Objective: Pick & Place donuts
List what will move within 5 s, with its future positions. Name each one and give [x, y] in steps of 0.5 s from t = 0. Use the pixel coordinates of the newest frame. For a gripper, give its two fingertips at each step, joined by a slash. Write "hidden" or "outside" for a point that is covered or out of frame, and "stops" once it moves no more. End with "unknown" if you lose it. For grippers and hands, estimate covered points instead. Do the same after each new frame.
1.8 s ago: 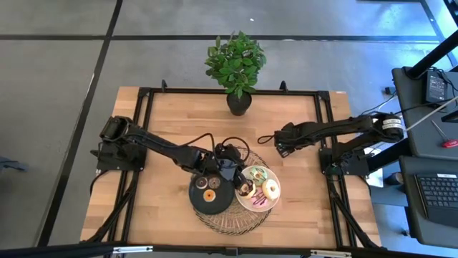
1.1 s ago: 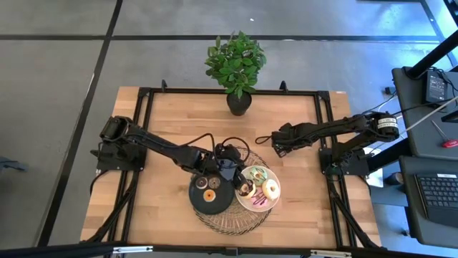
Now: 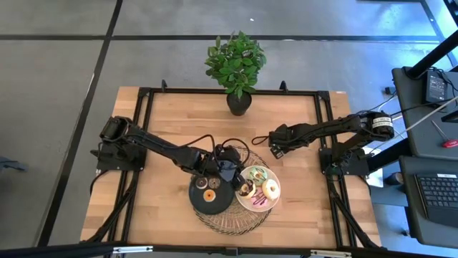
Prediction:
small purple donut: hidden hidden hidden [231, 163] [211, 178] [208, 186] hidden hidden hidden hidden hidden
robot's left gripper: [242, 162]/[245, 166] [233, 165]/[235, 169] [209, 153]/[212, 156] [191, 150]/[195, 154] [175, 148]/[178, 153] [171, 146]/[174, 151] [171, 146]/[174, 151] [171, 146]/[174, 151] [171, 146]/[174, 151] [171, 148]/[173, 153] [172, 173]/[174, 179]
robot's right gripper: [284, 146]/[289, 143] [284, 148]/[285, 147] [251, 150]/[251, 149] [230, 162]/[230, 160] [209, 175]/[209, 173] [208, 181]/[209, 179] [210, 186]/[211, 185] stops

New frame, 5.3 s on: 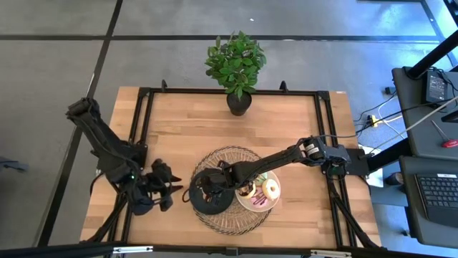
robot's left gripper: [181, 181]/[183, 186] [191, 182]/[192, 187] [199, 183]/[200, 188] [204, 187]/[205, 192] [205, 187]/[205, 192] [203, 186]/[204, 190] stops

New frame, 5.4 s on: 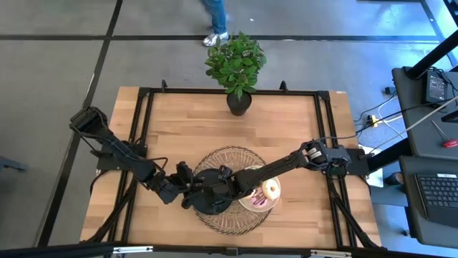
robot's left gripper: [204, 182]/[205, 187] [204, 182]/[205, 187] [204, 182]/[205, 187] [204, 182]/[205, 186] [202, 181]/[203, 186] [186, 170]/[186, 175] [185, 166]/[184, 171] [192, 155]/[192, 160] [204, 145]/[203, 150] [191, 130]/[190, 135] [182, 130]/[182, 134]
robot's right gripper: [209, 193]/[211, 187] [209, 193]/[211, 186] [209, 192]/[212, 186] [209, 192]/[211, 186] [210, 190]/[213, 183] [242, 178]/[245, 171] [241, 179]/[243, 172] [281, 162]/[283, 155] [286, 175]/[282, 169] [295, 165]/[291, 159] [299, 162]/[295, 156]

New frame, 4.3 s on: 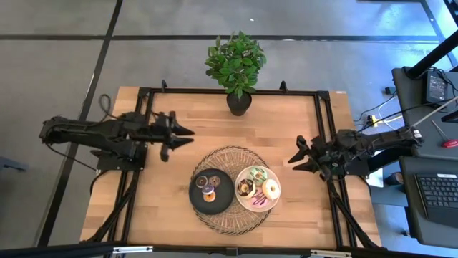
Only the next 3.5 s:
robot's left gripper: [195, 134]/[195, 139] [189, 132]/[189, 137] [180, 129]/[179, 133] stops
robot's right gripper: [291, 169]/[287, 163] [297, 163]/[293, 157] [298, 159]/[294, 153] [298, 153]/[294, 146] [291, 146]/[289, 140] [287, 141]/[287, 135] stops

